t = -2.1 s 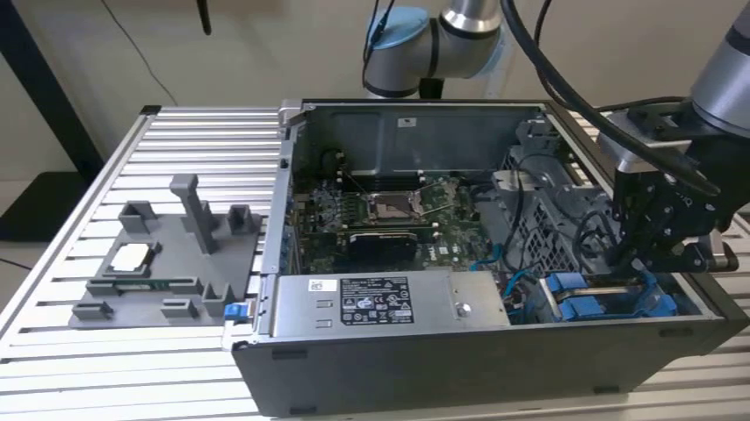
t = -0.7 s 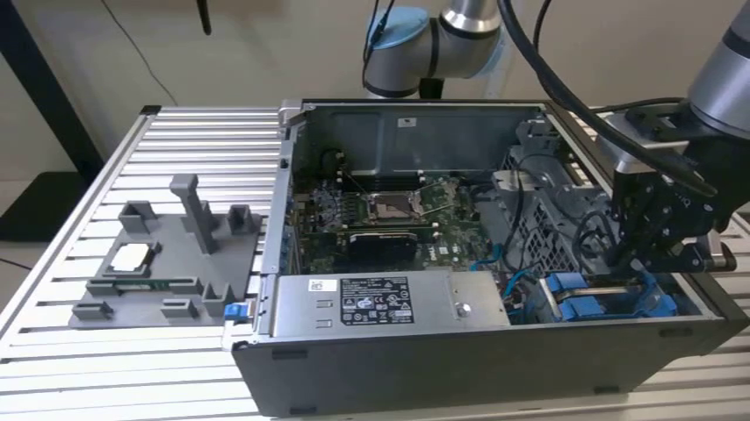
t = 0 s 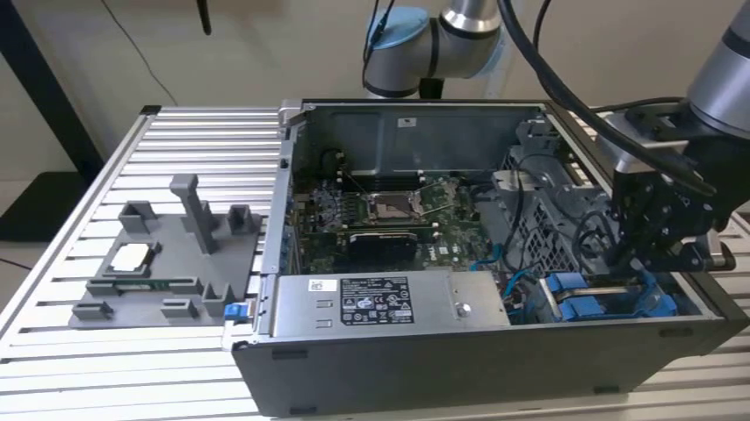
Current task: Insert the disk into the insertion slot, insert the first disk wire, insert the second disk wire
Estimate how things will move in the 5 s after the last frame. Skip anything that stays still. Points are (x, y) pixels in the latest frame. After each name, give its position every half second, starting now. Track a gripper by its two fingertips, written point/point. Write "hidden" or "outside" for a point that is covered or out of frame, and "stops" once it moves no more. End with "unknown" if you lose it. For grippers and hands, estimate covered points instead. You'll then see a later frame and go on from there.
black disk cable: (591, 247) (591, 247) (591, 247) (591, 247) (591, 247) (591, 247) (593, 244) (596, 241) (599, 239) stops
gripper: (618, 266)/(622, 274) (617, 265)/(622, 272) (616, 265)/(621, 272) (616, 266)/(621, 274) (618, 267)/(623, 275) (617, 270)/(622, 277) (616, 270)/(622, 278) (624, 255)/(634, 269) (631, 246)/(641, 259) (637, 238)/(647, 252) (640, 234)/(651, 247)

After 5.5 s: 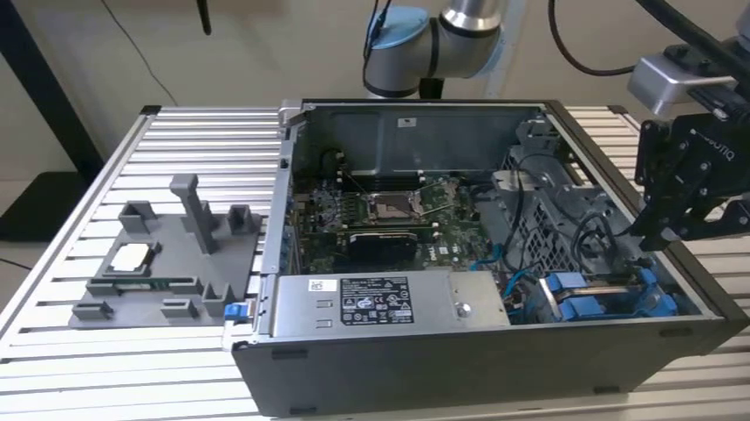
gripper: (640, 234)/(651, 247) (641, 234)/(651, 247) (647, 233)/(657, 246) (653, 230)/(663, 244) (658, 228)/(669, 241) (667, 226)/(678, 239) (669, 225)/(680, 238) (670, 227)/(675, 233) stops

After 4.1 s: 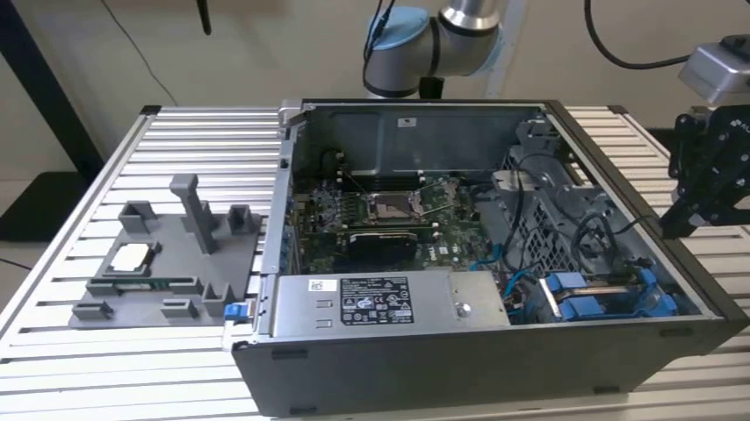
black disk cable: (619, 232) (618, 232) (616, 231) (611, 229) (606, 227) (601, 225) (595, 223) (588, 223) (585, 225) (583, 227) (580, 229)
gripper: (671, 227)/(675, 232) (671, 227)/(674, 232) (666, 227)/(669, 232) (657, 226)/(661, 231) (646, 226)/(650, 230) (637, 225)/(640, 230) (628, 224)/(631, 229) (615, 223)/(618, 228) (604, 224)/(607, 229) (602, 225)/(605, 230) (601, 229)/(604, 234)

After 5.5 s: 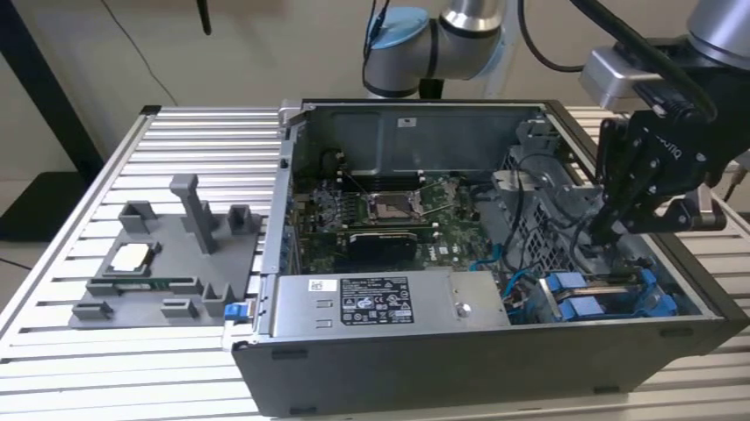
gripper: (599, 234)/(602, 239) (597, 238)/(600, 243) (595, 241)/(598, 246) (595, 242)/(598, 247) (595, 243)/(598, 248) (596, 246)/(599, 251) (599, 249)/(602, 254) stops

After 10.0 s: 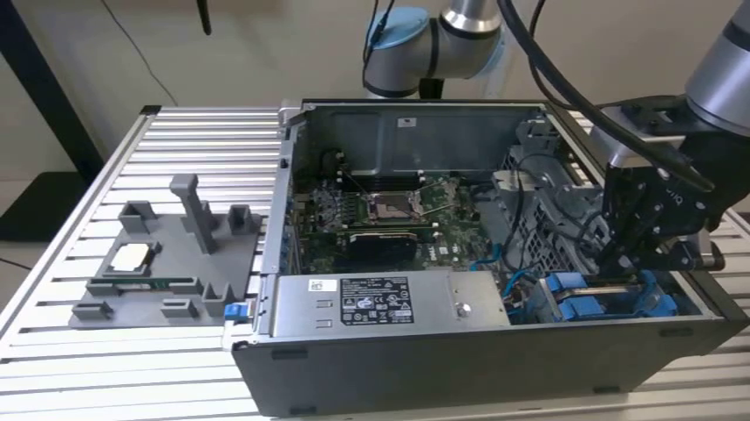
gripper: (607, 266)/(610, 271) (606, 266)/(609, 271) (604, 269)/(607, 274) (605, 265)/(610, 272) (608, 258)/(615, 269) (610, 254)/(618, 266) (611, 252)/(619, 264) (612, 251)/(619, 263) (612, 251)/(619, 263) (613, 251)/(620, 263) (618, 242)/(627, 254)

